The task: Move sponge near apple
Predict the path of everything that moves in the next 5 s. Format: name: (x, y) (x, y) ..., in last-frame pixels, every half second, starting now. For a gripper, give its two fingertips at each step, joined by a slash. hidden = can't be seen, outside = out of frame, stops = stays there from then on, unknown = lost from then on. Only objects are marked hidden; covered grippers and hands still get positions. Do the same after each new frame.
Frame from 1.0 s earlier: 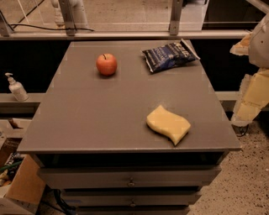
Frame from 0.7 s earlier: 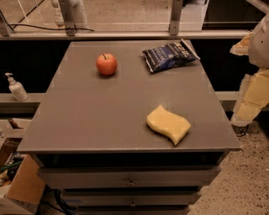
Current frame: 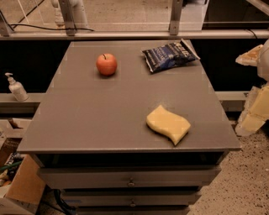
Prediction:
yellow sponge: (169, 124) (169, 124) (169, 124) (169, 124) (168, 125) (169, 121) (170, 105) (169, 102) (166, 97) (154, 83) (141, 74)
robot gripper: (241, 133)/(237, 61) (218, 143)/(213, 76) (196, 152)/(191, 89) (183, 156)/(179, 96) (171, 148)/(169, 105) (163, 132)/(163, 107) (164, 115)/(165, 93) (164, 112)/(164, 90) (161, 107)/(162, 85) (149, 91)/(150, 71) (135, 82)/(138, 64)

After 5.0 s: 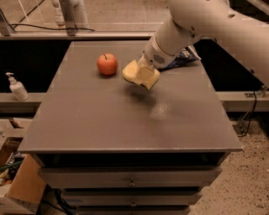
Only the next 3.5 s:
yellow sponge: (141, 74) (130, 74) (126, 74) (126, 75) (126, 75) (126, 77) stops
robot gripper: (135, 82)/(138, 64) (126, 81)/(128, 64) (121, 81)/(124, 64) (122, 82)/(124, 64) (121, 82)/(124, 65) (119, 87)/(125, 63) (119, 92)/(128, 58) (132, 96)/(142, 57)

